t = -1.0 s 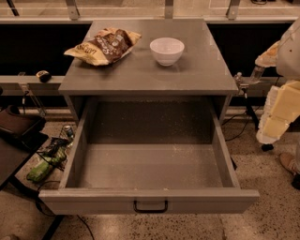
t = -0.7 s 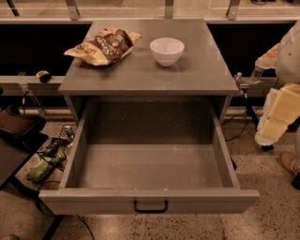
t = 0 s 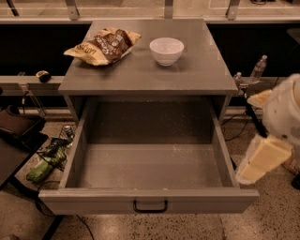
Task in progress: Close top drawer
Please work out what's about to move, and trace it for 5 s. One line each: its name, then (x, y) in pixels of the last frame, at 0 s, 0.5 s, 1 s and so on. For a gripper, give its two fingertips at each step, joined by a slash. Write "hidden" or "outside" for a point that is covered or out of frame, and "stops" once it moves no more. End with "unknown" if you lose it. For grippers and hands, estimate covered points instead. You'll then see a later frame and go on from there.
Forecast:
gray drawer with black handle: (150, 154) (150, 154) (150, 154) (150, 154) (150, 154) (150, 154) (150, 154) (150, 154) (150, 151) (150, 144) (150, 136)
robot gripper with yellow fingers: (248, 100)/(240, 180) (229, 153)/(222, 206) (204, 213)/(216, 238) outside outside (207, 234)/(217, 238) (206, 228)/(215, 238) (208, 217)/(211, 230) (211, 207)/(211, 221) (211, 197)/(212, 210) (211, 187)/(212, 198)

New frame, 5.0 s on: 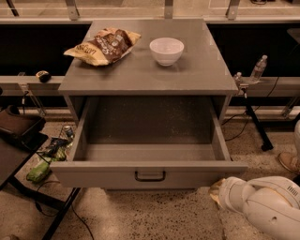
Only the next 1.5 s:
gray drawer with black handle: (150, 136) (150, 128) (150, 121) (150, 113)
robot gripper with yellow fingers: (211, 187)/(212, 198) (208, 174)/(210, 184) (207, 161)/(209, 170) (206, 146)/(207, 154)

